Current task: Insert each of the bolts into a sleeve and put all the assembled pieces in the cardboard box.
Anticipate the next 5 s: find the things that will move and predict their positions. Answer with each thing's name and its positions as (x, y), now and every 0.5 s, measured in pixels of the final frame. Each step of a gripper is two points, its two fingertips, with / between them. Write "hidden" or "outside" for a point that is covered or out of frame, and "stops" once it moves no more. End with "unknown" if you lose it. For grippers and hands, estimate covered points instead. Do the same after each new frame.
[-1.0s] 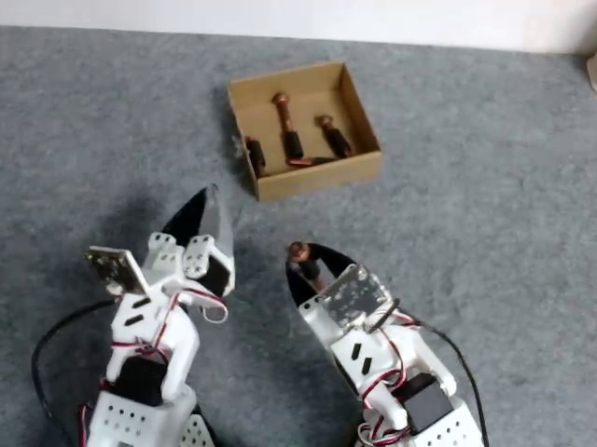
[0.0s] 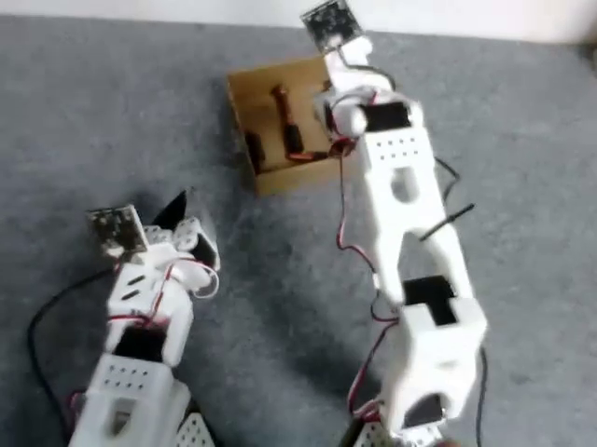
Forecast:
copper bolt with black sleeve: (338, 104) (331, 103) (321, 119) stops
left gripper: (184, 191)/(193, 188) (181, 192)/(189, 189) (182, 193)/(190, 190) (171, 188)/(180, 186) (160, 183)/(169, 183) (166, 264)/(173, 265) (174, 302)/(181, 303) stops
right gripper: (323, 101)/(341, 93) (328, 95)/(369, 87) (346, 98)/(418, 86) (368, 145)/(467, 123) (389, 192)/(516, 160) (392, 228)/(501, 212) (395, 252)/(484, 257) (398, 289)/(483, 299) (411, 333)/(504, 322) stops

